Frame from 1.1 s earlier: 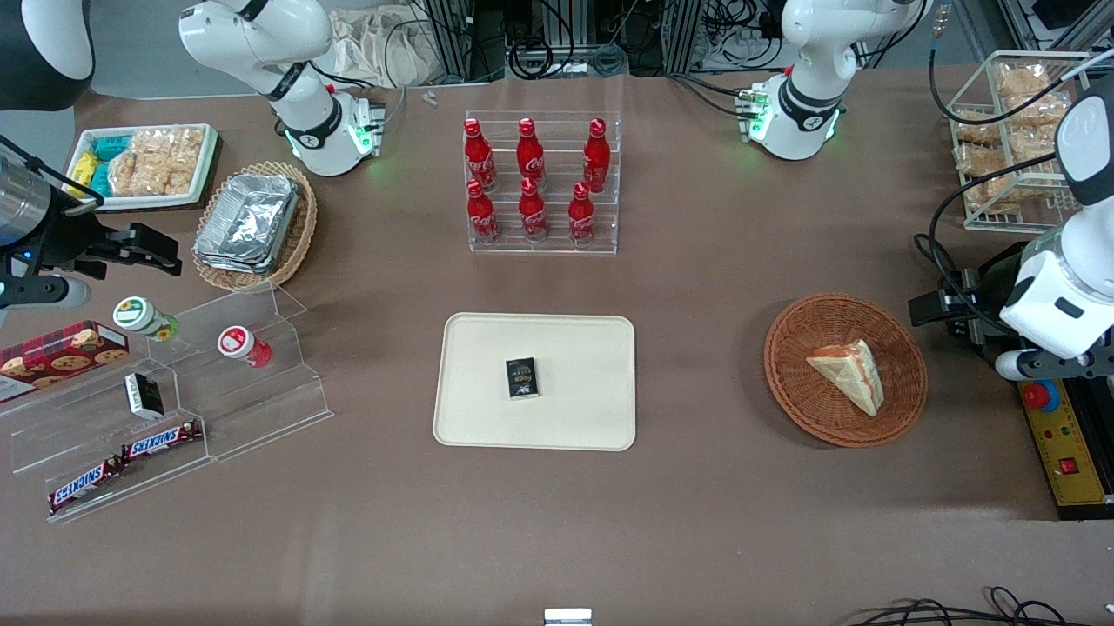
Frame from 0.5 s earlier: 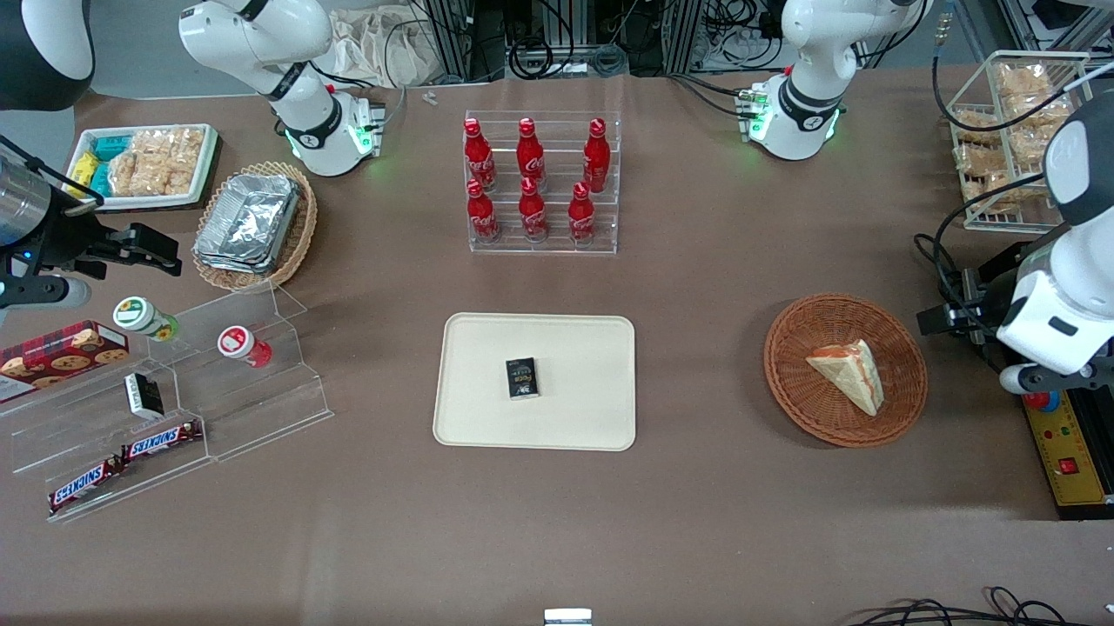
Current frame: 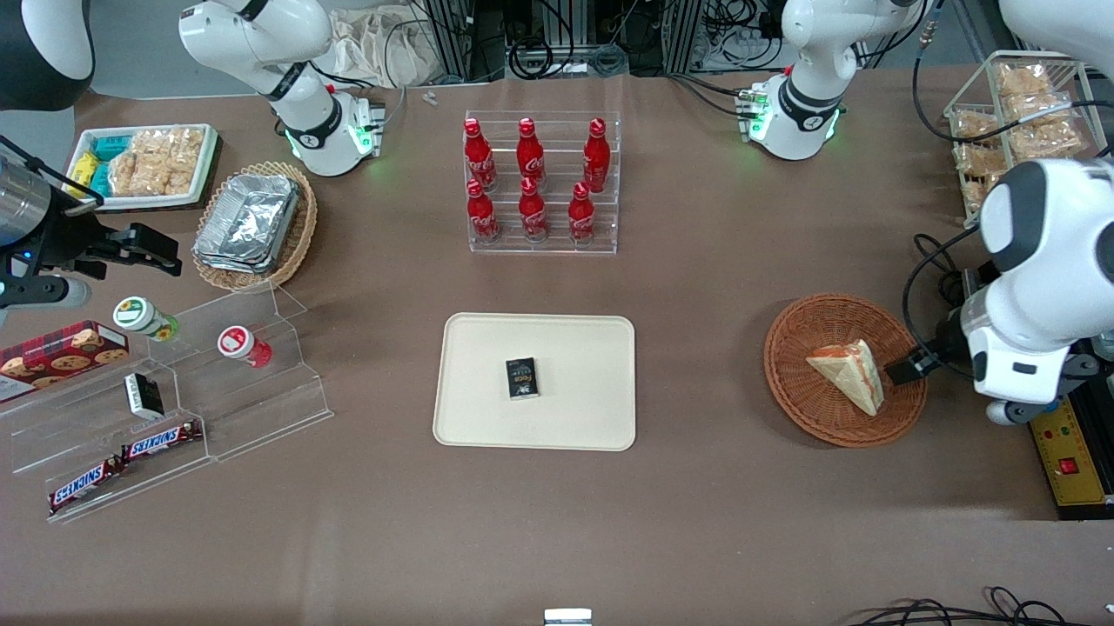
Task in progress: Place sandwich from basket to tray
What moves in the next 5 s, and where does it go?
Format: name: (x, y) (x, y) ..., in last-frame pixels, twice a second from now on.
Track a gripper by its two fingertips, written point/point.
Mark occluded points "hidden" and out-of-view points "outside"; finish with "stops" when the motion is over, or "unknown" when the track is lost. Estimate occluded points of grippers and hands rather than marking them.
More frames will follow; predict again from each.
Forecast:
wrapped triangular sandwich: (848, 374) (848, 374) (848, 374) (853, 373) (896, 365) (926, 357) (834, 349) hidden hidden hidden hidden
gripper: (899, 381)/(944, 349) (865, 395)/(896, 359) (851, 383)/(879, 349) (850, 381)/(871, 354) (878, 383)/(887, 372) (938, 352)/(949, 346) (770, 339)/(782, 339) (641, 367)/(651, 367) (605, 365)/(614, 365) (597, 380)/(627, 379) (654, 403)/(710, 393)

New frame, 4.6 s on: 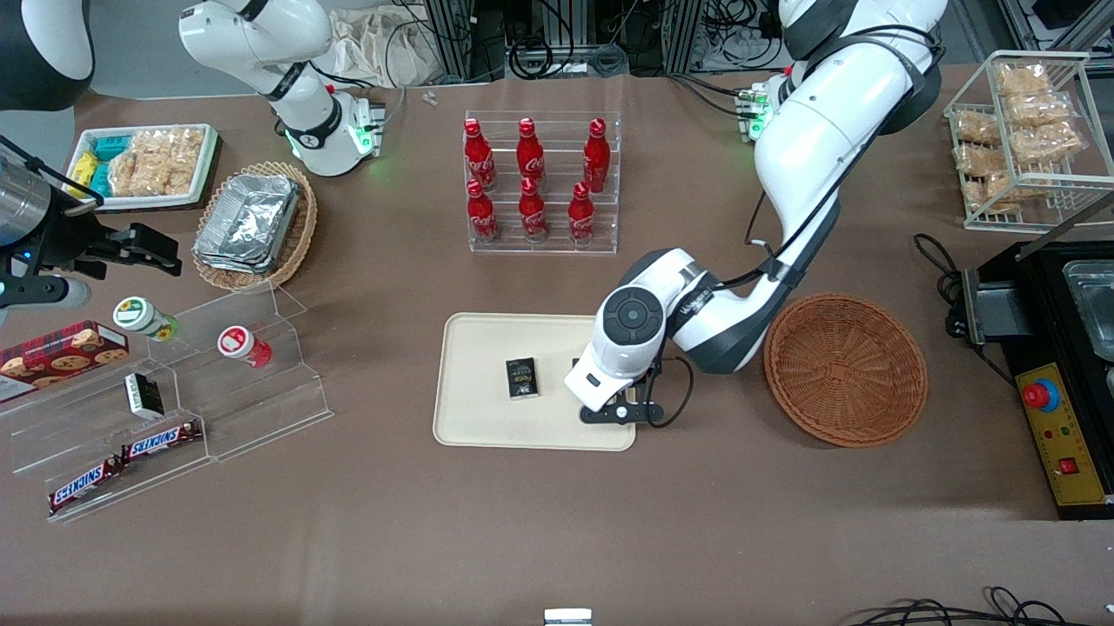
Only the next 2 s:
gripper: (594, 386)/(632, 384) (690, 405)/(749, 390) (875, 375)/(935, 349) (977, 343)/(1036, 322) (922, 311)/(981, 295)

